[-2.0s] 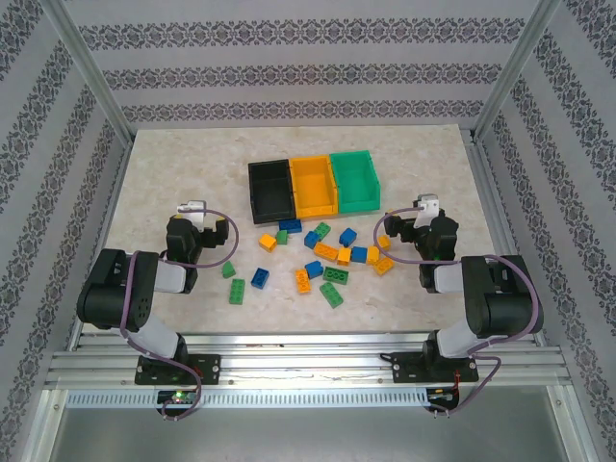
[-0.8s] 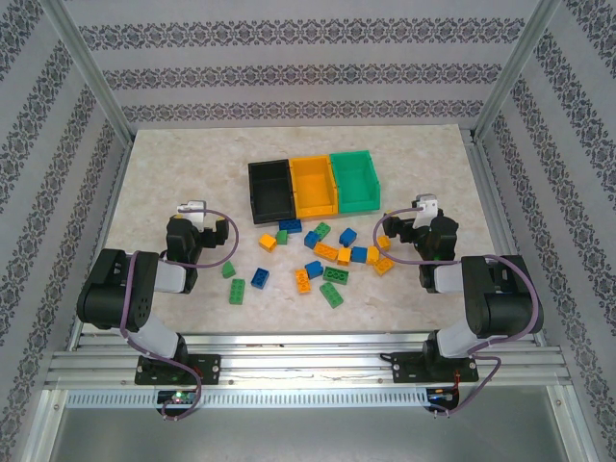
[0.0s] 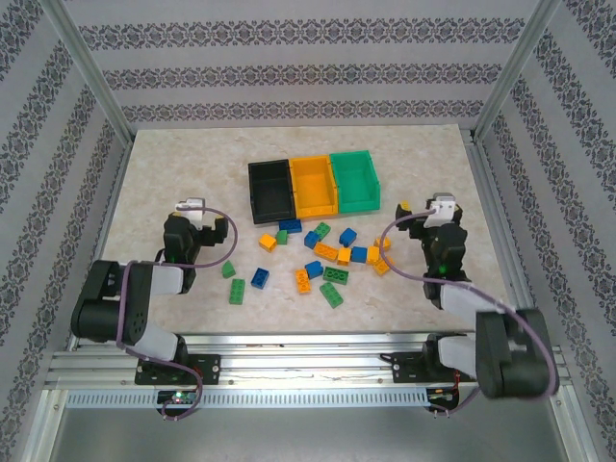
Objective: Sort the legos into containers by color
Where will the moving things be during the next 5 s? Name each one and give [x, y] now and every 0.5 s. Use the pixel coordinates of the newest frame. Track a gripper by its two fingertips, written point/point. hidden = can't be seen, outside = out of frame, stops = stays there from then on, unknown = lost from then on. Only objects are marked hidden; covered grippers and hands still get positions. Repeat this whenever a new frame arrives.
small green brick: [228, 269] [228, 269] [228, 269] [228, 269] [228, 269] [227, 269] hidden hidden hidden hidden [259, 199]
robot's left gripper: [187, 213]/[219, 215] [176, 200]/[209, 196] [187, 221]/[218, 213] [213, 266]/[242, 259] [216, 277]/[238, 274] [222, 271]/[233, 269] [230, 224]/[241, 223] [259, 181]/[270, 181] [257, 189]/[268, 190] [250, 185]/[264, 187] [246, 188]/[264, 191]
robot's right gripper: [406, 202]/[441, 202] [391, 191]/[422, 193] [352, 211]/[379, 210] [334, 225]/[362, 218] [334, 224]/[364, 217] [336, 225]/[365, 217] [337, 224]/[367, 216] [352, 219]/[383, 216] stops

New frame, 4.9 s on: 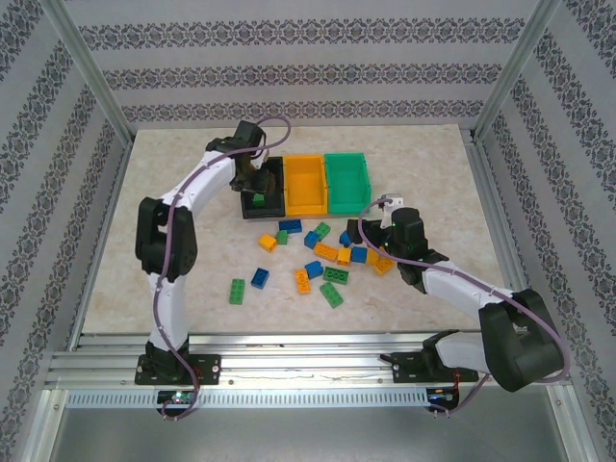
long orange brick: [325, 251] [325, 251] [325, 251] [325, 251] [325, 251] [325, 251] hidden hidden hidden [349, 180] hidden
small blue brick: [314, 269] [314, 269] [314, 269] [314, 269] [314, 269] [314, 269] [312, 269] [313, 275] [316, 282] stops
robot's left gripper: [248, 187]/[266, 190] [239, 189]/[257, 193] [230, 202]/[249, 206] [228, 200]/[247, 205] [228, 200]/[247, 205] [226, 199]/[245, 205] [226, 199]/[245, 205] [226, 199]/[246, 205] [227, 199]/[246, 205] [231, 199]/[250, 204] [232, 199]/[251, 205]
robot's right gripper: [352, 220]/[382, 218] [332, 230]/[359, 223] [309, 238]/[330, 228] [298, 238]/[313, 231] [300, 240]/[316, 233] [308, 242]/[325, 234] [321, 254]/[338, 246] [316, 260]/[329, 250] [320, 246]/[327, 242] [346, 181]/[358, 181] [315, 206]/[331, 201]

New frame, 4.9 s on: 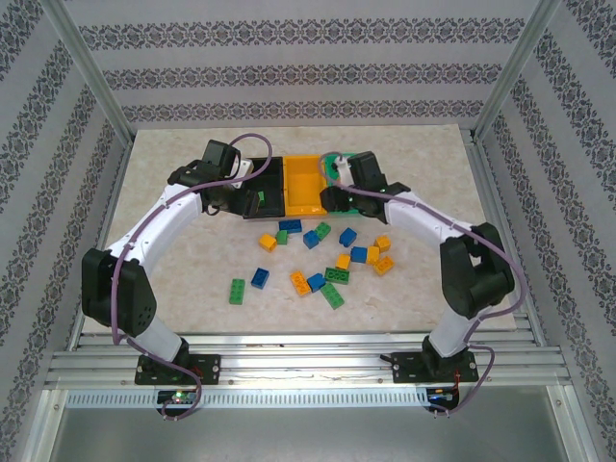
small blue brick: [311, 239] hidden hidden hidden [295, 177] stops
robot's right gripper: [325, 198]/[340, 194] [303, 238]/[317, 231] [304, 246]/[312, 240] [300, 192]/[315, 187] [305, 223]/[321, 217] [314, 237]/[332, 230] [310, 231]/[326, 224] [304, 228]/[322, 220] [304, 244]/[322, 235] [307, 235]/[328, 231] [305, 229]/[328, 226]

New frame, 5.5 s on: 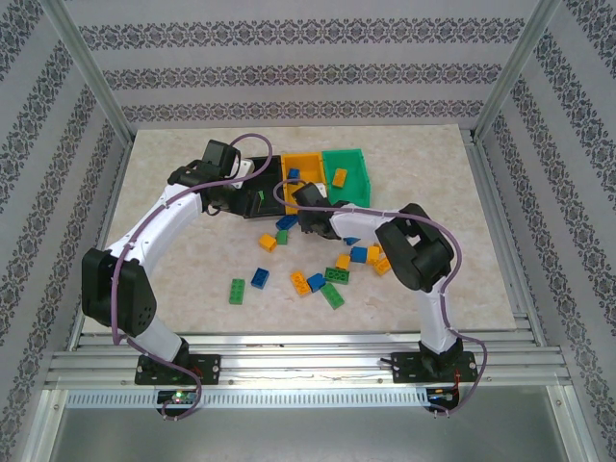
black bin: [262, 187] [257, 193] [252, 200] stops
yellow bin: [304, 183] [298, 187] [293, 191] [287, 195] [287, 195] [287, 195] [287, 195] [288, 194] stops
green bin: [346, 179] [339, 181] [333, 184] [327, 186] [327, 186] [327, 186] [327, 186] [328, 184] stops
small green brick: [259, 198] hidden hidden hidden hidden [236, 209] [239, 206] hidden hidden hidden hidden
long orange brick: [339, 177] [332, 177] [325, 176] [319, 176] [319, 176] [319, 176] [319, 176] [319, 175] stops
small blue brick: [293, 175] [287, 179] [280, 182] [274, 186] [274, 186] hidden [274, 186] stops
medium green brick: hidden hidden hidden hidden [268, 218] [244, 220] [243, 220] [246, 219] stops
robot's left gripper: [234, 200]/[253, 205] [233, 200]/[253, 205] [232, 200]/[251, 205] [232, 200]/[251, 205] [227, 198]/[246, 204] [199, 193]/[220, 195] [210, 201]/[230, 202] [226, 218]/[243, 216] [233, 217]/[248, 213] [227, 202]/[244, 197] [217, 192]/[236, 188]
robot's right gripper: [310, 219]/[319, 218] [308, 229]/[316, 228] [305, 224]/[312, 223] [321, 233]/[328, 232] [283, 227]/[289, 225] [242, 205]/[255, 200] [270, 234]/[283, 229] [278, 246]/[291, 241] [276, 239]/[291, 234] [284, 238]/[291, 236] [271, 221]/[277, 219]

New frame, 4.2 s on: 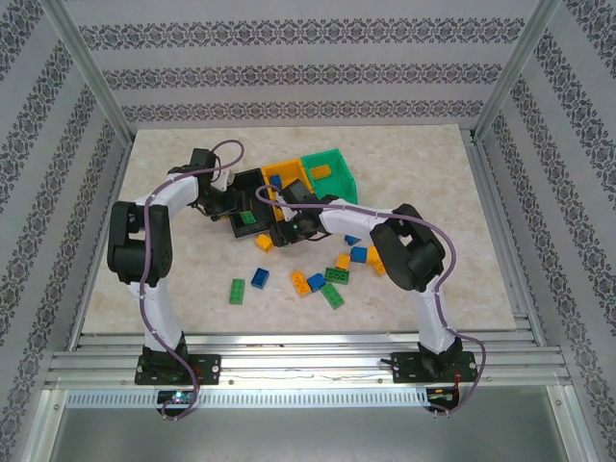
robot's left gripper: [231, 215]/[247, 210] [222, 194]/[240, 190] [212, 192]/[231, 188] [210, 191]/[229, 188] [214, 200]/[233, 196] [230, 275]/[249, 274] [227, 301]/[246, 301] [234, 297]/[242, 298] [237, 241]/[246, 242] [243, 202]/[263, 204] [251, 236]/[271, 240]
robot's right gripper: [277, 239]/[290, 234] [285, 237]/[292, 235] [249, 198]/[260, 194] [269, 218]/[282, 213] [311, 243]/[325, 236] [321, 240]/[335, 233] [322, 238]/[336, 232] [322, 238]/[336, 232] [320, 237]/[335, 232] [321, 239]/[336, 233] [326, 235]/[340, 231]

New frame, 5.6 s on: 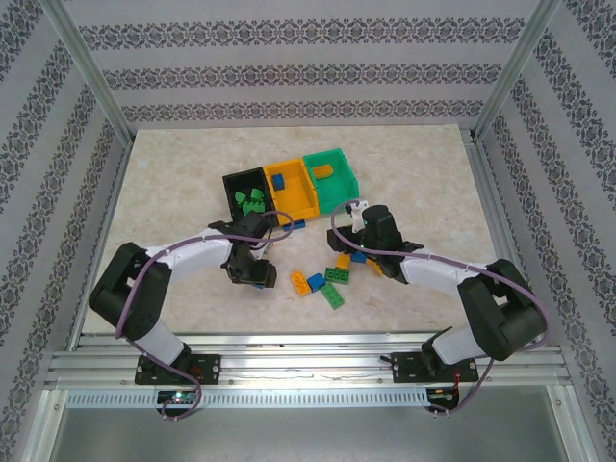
medium blue brick: [260, 279] hidden hidden hidden hidden [286, 198] stops
robot's left gripper: [252, 282]/[269, 284] [264, 262]/[273, 264] [290, 191]/[299, 193] [274, 194]/[294, 199] [266, 202]/[286, 209] [258, 208]/[276, 217] [250, 206]/[268, 214] [245, 204]/[263, 211] [246, 203]/[265, 210] [253, 206]/[272, 212] [255, 207]/[274, 213]
robot's right gripper: [330, 232]/[344, 228] [330, 231]/[345, 227] [330, 231]/[344, 228] [334, 228]/[349, 225] [347, 227]/[364, 225] [343, 231]/[360, 229] [342, 236]/[353, 234] [312, 221]/[322, 218] [291, 191]/[307, 188] [366, 225]/[384, 227] [373, 243]/[391, 245]

